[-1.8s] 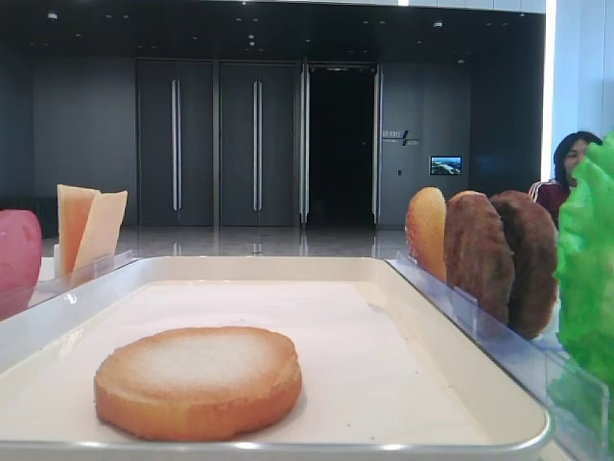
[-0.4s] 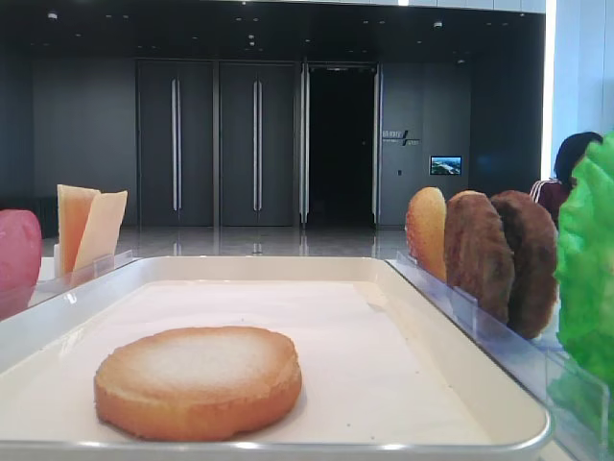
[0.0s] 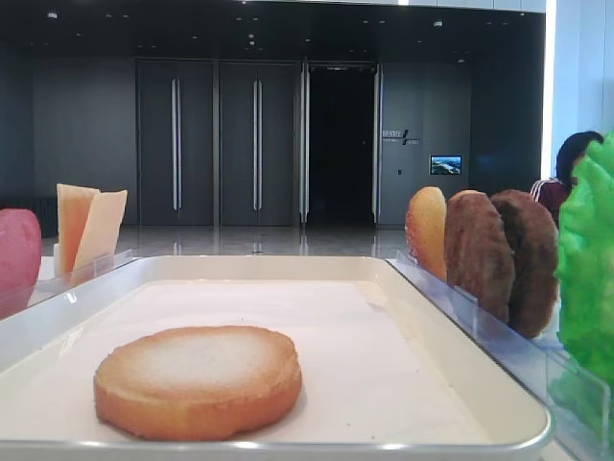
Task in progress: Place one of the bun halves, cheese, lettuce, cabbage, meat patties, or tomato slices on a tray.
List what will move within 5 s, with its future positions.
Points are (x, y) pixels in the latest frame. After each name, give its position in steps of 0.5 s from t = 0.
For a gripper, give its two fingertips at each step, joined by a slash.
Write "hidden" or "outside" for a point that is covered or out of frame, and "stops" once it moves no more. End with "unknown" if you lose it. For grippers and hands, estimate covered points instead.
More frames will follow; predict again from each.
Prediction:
green lettuce leaf: (608, 263) (608, 263) (608, 263) (608, 263) (608, 263) (608, 263) (608, 263) (608, 263) (607, 263) (606, 263) (603, 240)
robot's right gripper: outside outside outside outside outside outside (593, 56)/outside (587, 141)/outside (580, 146)/outside outside outside

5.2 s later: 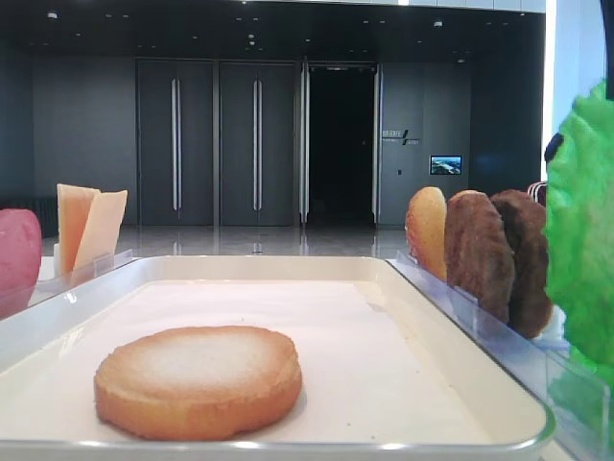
green lettuce leaf: (600, 225) (515, 108) (324, 101) (163, 138) (95, 182) (92, 195) (87, 223) (89, 261) (114, 277) (139, 294) (152, 325)
robot's right gripper: outside outside outside (164, 48)/(171, 53) (112, 108)/(118, 113) (113, 107)/(119, 111) (108, 132)/(114, 137) (113, 174)/(120, 178) (166, 206)/(173, 209) (179, 211)/(185, 215) (195, 218)/(204, 222)

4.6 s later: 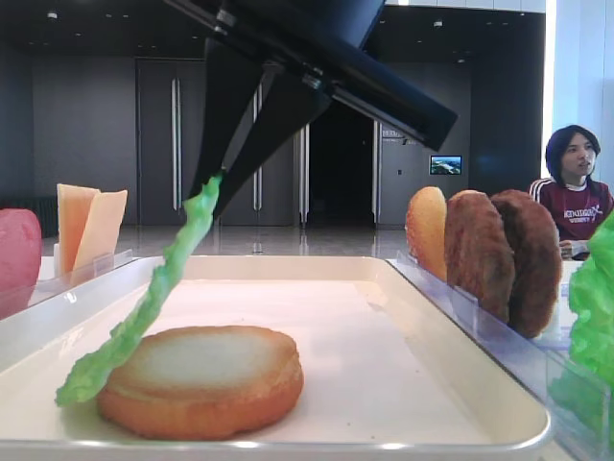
green lettuce leaf: (144, 298) (154, 332) (161, 359) stops
robot's right gripper: (182, 212)/(188, 216) (194, 218)/(206, 223) (197, 219)/(255, 240) (223, 234)/(312, 260) (260, 176)/(351, 192) (327, 59)/(404, 72) (490, 44)/(556, 49) outside outside outside outside

